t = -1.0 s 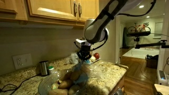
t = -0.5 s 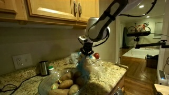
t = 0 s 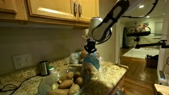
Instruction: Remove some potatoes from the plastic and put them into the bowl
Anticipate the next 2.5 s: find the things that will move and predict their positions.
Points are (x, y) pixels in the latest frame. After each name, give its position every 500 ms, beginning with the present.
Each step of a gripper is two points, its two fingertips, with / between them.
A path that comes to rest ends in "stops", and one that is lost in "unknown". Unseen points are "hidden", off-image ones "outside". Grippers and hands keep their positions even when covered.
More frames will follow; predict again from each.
clear and blue plastic bag: (91, 65) (92, 66) (92, 67) (91, 68) stops
gripper: (89, 55)/(89, 55) (88, 55)/(91, 56) (83, 56)/(90, 58) (82, 55)/(91, 57) (83, 55)/(91, 58) (81, 56)/(86, 60)

